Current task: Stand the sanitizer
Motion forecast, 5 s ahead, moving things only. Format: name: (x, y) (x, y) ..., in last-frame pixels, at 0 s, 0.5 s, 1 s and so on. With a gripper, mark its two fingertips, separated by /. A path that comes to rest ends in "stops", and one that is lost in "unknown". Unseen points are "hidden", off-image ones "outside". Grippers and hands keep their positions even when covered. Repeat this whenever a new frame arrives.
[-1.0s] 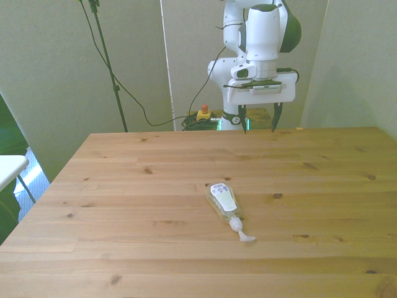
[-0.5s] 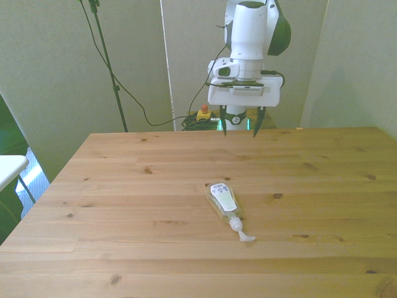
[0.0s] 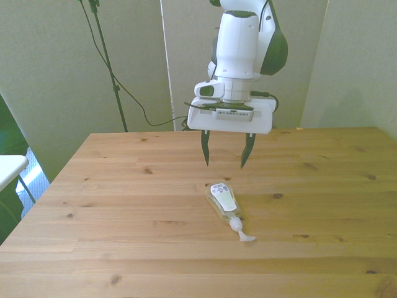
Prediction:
clear sanitizer pump bottle: (228, 208) (228, 208) (228, 208) (227, 208) (227, 209) (227, 210) (226, 205) (239, 196) (234, 189) (223, 192) (224, 193)
robot gripper: (208, 166)/(241, 168) (215, 194)/(252, 197) (216, 227)/(254, 229) (216, 239)/(254, 240) (220, 241)/(246, 241) (223, 241)/(237, 240) (221, 231)/(231, 231) (224, 199)/(234, 203) (217, 174)/(225, 181) (209, 169)/(214, 176) (212, 168)/(216, 175)

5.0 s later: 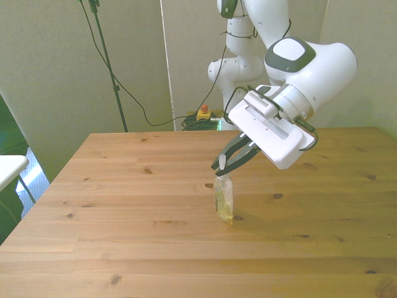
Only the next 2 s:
robot gripper: (212, 168)/(216, 175) (213, 169)/(218, 176) (216, 167)/(225, 180) (230, 168)/(248, 181) (243, 170)/(272, 181)

